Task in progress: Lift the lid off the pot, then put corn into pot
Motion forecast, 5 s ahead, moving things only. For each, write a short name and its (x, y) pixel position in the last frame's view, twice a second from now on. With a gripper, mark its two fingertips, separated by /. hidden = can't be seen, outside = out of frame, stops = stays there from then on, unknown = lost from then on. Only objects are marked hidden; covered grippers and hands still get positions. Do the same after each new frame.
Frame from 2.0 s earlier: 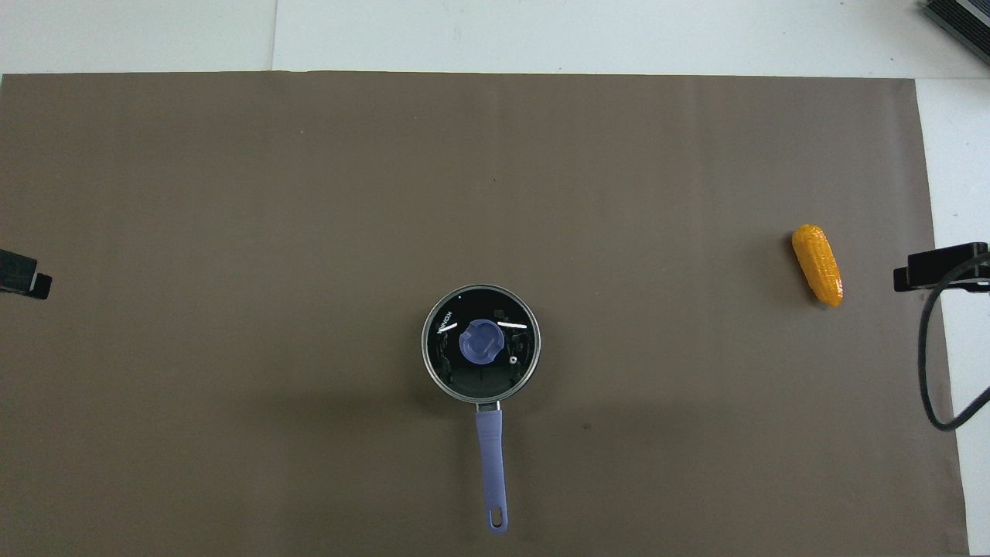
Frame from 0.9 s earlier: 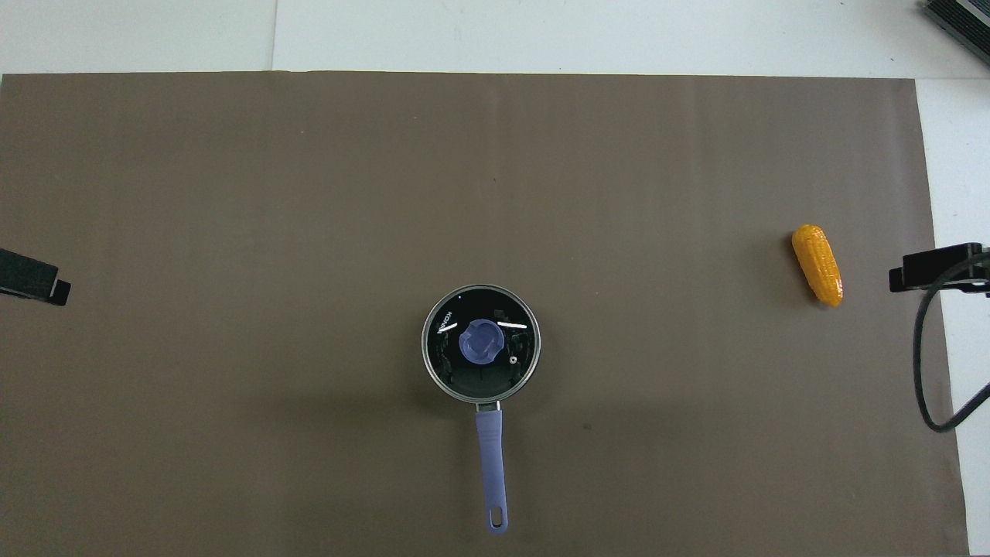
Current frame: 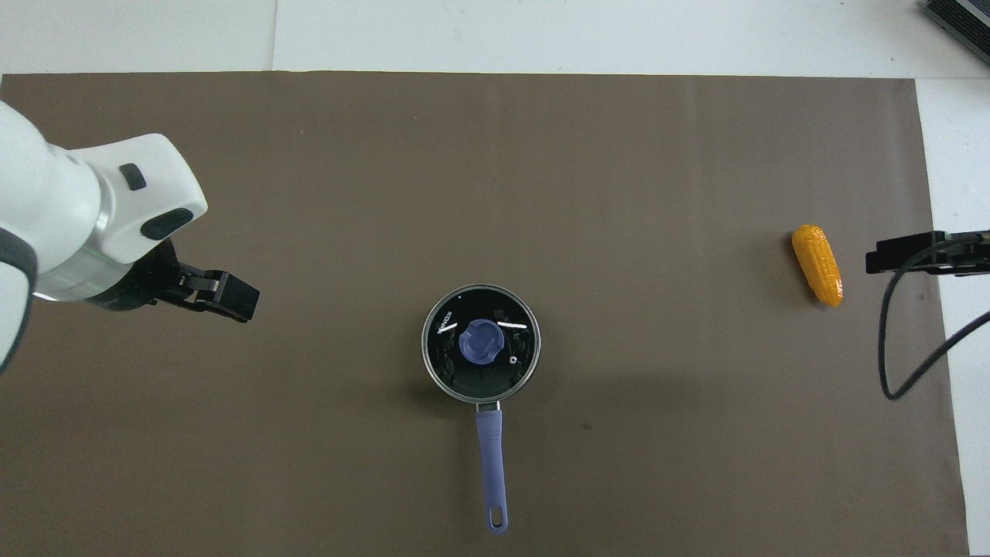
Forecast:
glass lid with blue knob: (481, 344) (481, 344) (481, 344) (481, 344) (481, 344) (478, 342) (478, 342) (455, 319) (317, 274) (221, 261) (148, 282)
yellow corn cob: (817, 265) (817, 265) (817, 265) (817, 265) (817, 265) (815, 263) (831, 251) (841, 246) (784, 251) (678, 271) (560, 320)
robot's left gripper: (241, 310)/(157, 294) (358, 299)/(279, 293) (465, 297)/(397, 297) (505, 313)/(442, 313) (504, 337)/(442, 337) (499, 341)/(455, 340) (498, 342)/(455, 342) (472, 309)/(425, 311) (333, 265)/(282, 269) (231, 253)/(180, 257) (152, 272)/(106, 277)
robot's right gripper: (953, 264)/(871, 262) (880, 236)/(815, 237) (853, 217)/(797, 230) (839, 236)/(791, 255) (834, 240)/(788, 259) (816, 246)/(796, 254) (831, 230)/(810, 239) (840, 224)/(816, 232) (783, 228)/(756, 233) (680, 249)/(652, 250) (575, 294)/(547, 294)

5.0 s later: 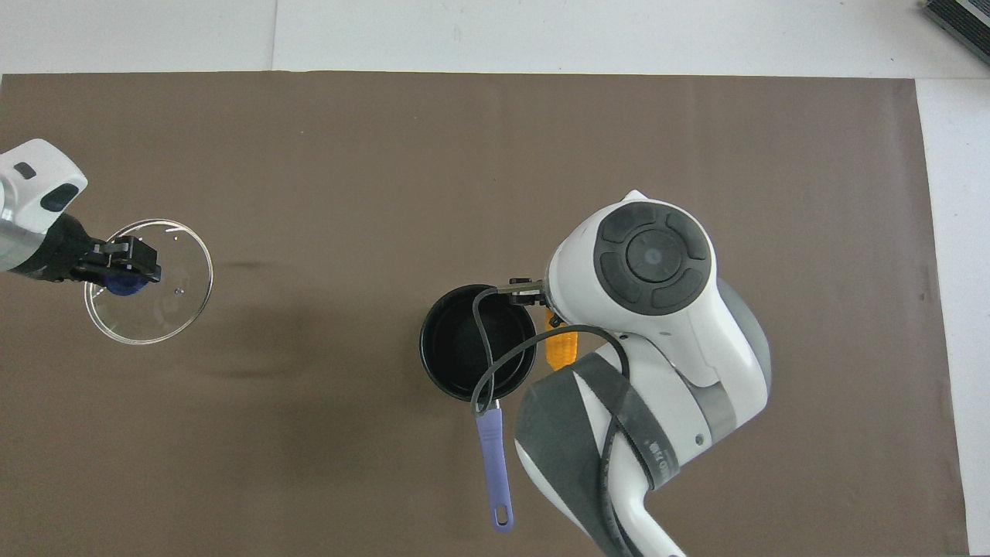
glass lid with blue knob: (148, 282) (141, 292) (159, 301) (167, 306) stops
yellow corn cob: (560, 320) (497, 333) (483, 334) hidden (475, 343) (472, 342) hidden (489, 342) stops
robot's left gripper: (152, 272)/(106, 277) (143, 287)/(101, 292) (163, 298)/(123, 303) (170, 294)/(113, 301) (180, 258)/(118, 267) (176, 240)/(105, 245) (143, 242)/(63, 244) (115, 248)/(29, 246) (101, 264)/(13, 260) (84, 261)/outside (59, 261)/outside
robot's right gripper: (575, 294)/(547, 294) (513, 306)/(486, 307) (487, 328)/(462, 331) (493, 335)/(469, 337) (491, 326)/(467, 327) (484, 329)/(460, 330) (500, 326)/(449, 327) (573, 273)/(509, 270) (706, 238)/(635, 234) (843, 233)/(763, 225) (971, 245)/(879, 237)

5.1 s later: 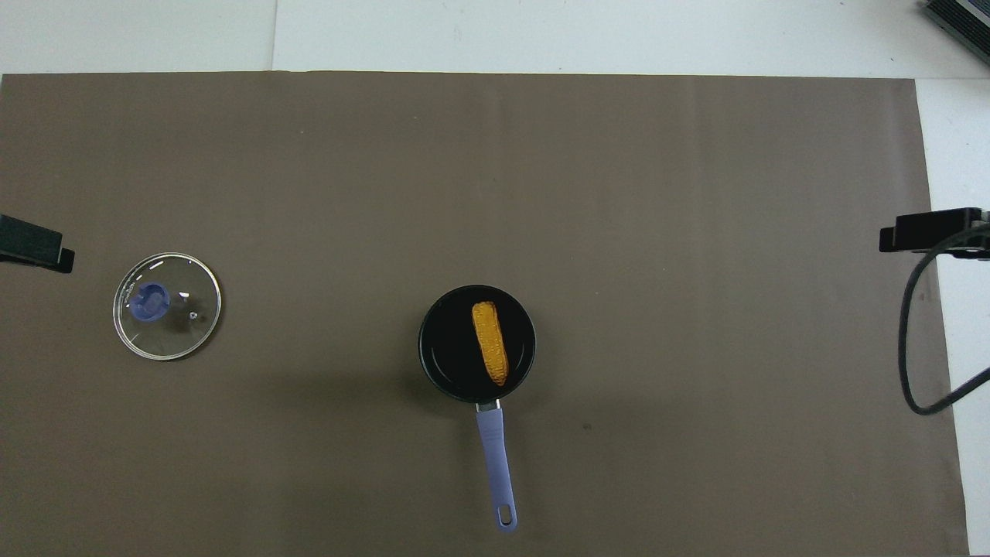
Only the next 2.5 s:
robot's right gripper: (981, 247)/(889, 240) outside/(903, 276) outside/(916, 281) outside/(912, 291) stops

